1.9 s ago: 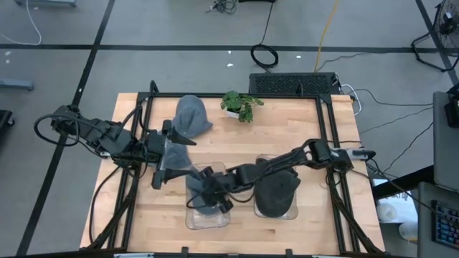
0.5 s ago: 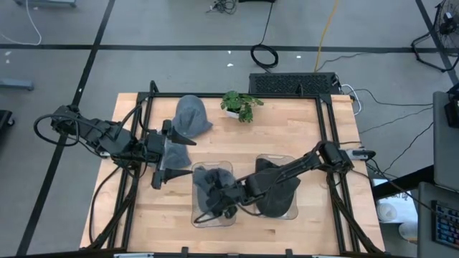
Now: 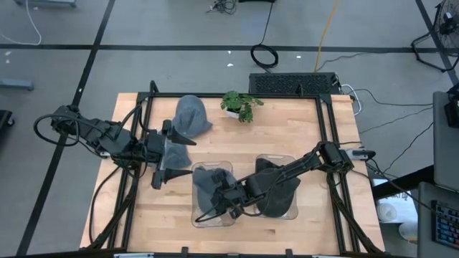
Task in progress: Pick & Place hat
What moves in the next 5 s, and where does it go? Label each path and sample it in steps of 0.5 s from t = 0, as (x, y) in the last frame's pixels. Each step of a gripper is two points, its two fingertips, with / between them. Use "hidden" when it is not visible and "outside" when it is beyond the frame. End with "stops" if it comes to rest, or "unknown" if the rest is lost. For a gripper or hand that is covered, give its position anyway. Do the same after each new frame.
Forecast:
blue-gray cap: (213, 189) (214, 193) (216, 192) (217, 189) (218, 186) (215, 184) (214, 183) (217, 182) stops
clear plastic tray: (213, 194) (214, 194) (216, 194) (217, 192) (218, 190) (216, 188) (215, 187) (218, 186) stops
robot's right gripper: (218, 193)/(218, 193) (221, 200)/(221, 200) (223, 196)/(223, 196) (218, 187)/(218, 187) (225, 200)/(225, 200) (226, 195)/(226, 195) (220, 191)/(220, 191) (224, 183)/(224, 183) (225, 184)/(225, 184) (228, 186)/(228, 186) (250, 175)/(250, 175)

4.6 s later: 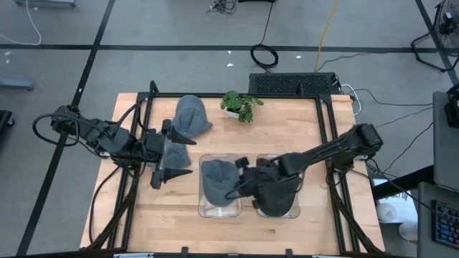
blue-gray cap: (169, 150) (169, 150) (169, 150) (169, 150) (169, 150) (169, 150) (169, 150) (169, 150) (169, 150) (170, 149) (184, 164)
robot's left gripper: (197, 144)/(193, 172) (197, 144)/(193, 172) (197, 141)/(193, 169) (204, 145)/(201, 174) (197, 168)/(200, 190) (161, 165)/(170, 182) (152, 156)/(162, 171) (154, 153)/(162, 168) (154, 154)/(161, 164) (159, 159)/(160, 159) (180, 158)/(181, 158)
robot's right gripper: (235, 187)/(235, 187) (257, 171)/(257, 171) (275, 158)/(275, 153) (276, 161)/(276, 147) stops

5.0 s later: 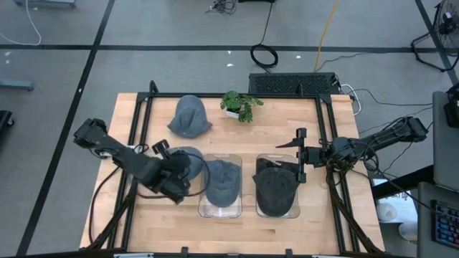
blue-gray cap: (184, 164) (195, 185) (206, 205) (214, 219) (218, 220) (225, 218) (230, 213) (233, 205) (226, 185) (224, 186) (224, 191)
robot's left gripper: (180, 158)/(181, 158) (205, 165)/(205, 165) (208, 211)/(208, 212) (214, 210)/(213, 211) (222, 211)/(222, 211) (228, 215)/(228, 216) (235, 208)/(235, 208) (240, 196)/(237, 201) (218, 153)/(215, 169) (217, 146)/(216, 161) (217, 146)/(216, 161)
robot's right gripper: (276, 160)/(276, 147) (268, 155)/(269, 143) (261, 174)/(258, 162) (246, 185)/(242, 173) (249, 200)/(241, 191) (243, 208)/(234, 200) (249, 215)/(240, 209) (246, 213)/(246, 213) (236, 197)/(236, 197) (230, 193)/(230, 193) (233, 203)/(233, 202)

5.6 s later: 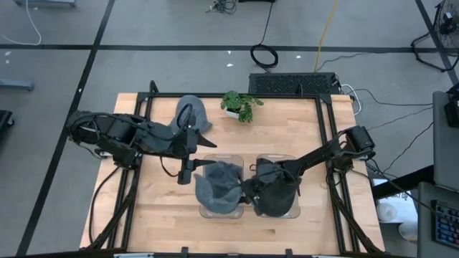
blue-gray cap: (223, 183) (223, 183) (223, 184) (224, 185) (224, 185) (225, 182) (225, 178) (224, 174) stops
blue-gray cap: (219, 194) (219, 195) (219, 197) (219, 199) (219, 200) (219, 201) (218, 196) (220, 186) (223, 180) stops
clear plastic tray: (222, 186) (222, 186) (223, 187) (223, 189) (224, 188) (225, 185) (224, 181) (223, 177) stops
robot's right gripper: (227, 205)/(227, 205) (227, 205)/(227, 205) (233, 214)/(233, 214) (229, 206)/(229, 206) (231, 208)/(231, 208) (230, 205)/(230, 205) (228, 198)/(227, 196) (228, 191)/(226, 179) (236, 180)/(236, 164) (230, 194)/(230, 194) (220, 179)/(220, 179)

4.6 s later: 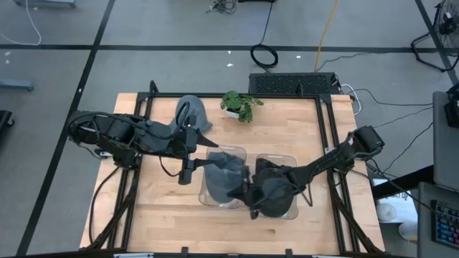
robot's left gripper: (218, 146)/(217, 161) (218, 146)/(217, 161) (218, 146)/(217, 161) (218, 146)/(217, 161) (218, 146)/(217, 161) (218, 146)/(217, 161) (225, 140)/(224, 156) (199, 129)/(204, 140) (163, 122)/(175, 129) (169, 119)/(181, 125) (169, 121)/(182, 125)
robot's right gripper: (227, 194)/(227, 194) (221, 176)/(221, 176) (229, 174)/(229, 174) (232, 174)/(232, 174) (231, 176)/(231, 176) (241, 175)/(241, 175) (280, 159)/(280, 159) (291, 154)/(291, 154) (287, 156)/(287, 156) stops

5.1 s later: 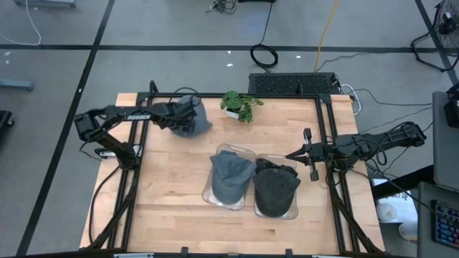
blue-gray cap: (190, 118) (191, 119) (196, 119) (216, 138) (208, 206) (220, 207) (230, 210) (228, 219) (228, 222) (231, 212) (234, 196)
robot's left gripper: (171, 122)/(184, 125) (176, 130)/(180, 132) (180, 122)/(180, 123) (198, 139)/(198, 139) (212, 184)/(211, 184) (220, 179)/(220, 179) (223, 187)/(223, 187) (227, 196)/(227, 196) (227, 195)/(227, 195) (228, 194)/(228, 194) (236, 164)/(237, 176)
robot's right gripper: (286, 157)/(286, 157) (286, 157)/(286, 157) (286, 157)/(286, 157) (285, 157)/(285, 157) (272, 170)/(272, 170) (257, 188)/(254, 181) (253, 205)/(246, 194) (242, 202)/(242, 196) (234, 210)/(237, 206) (235, 210)/(235, 210) (238, 193)/(238, 193)

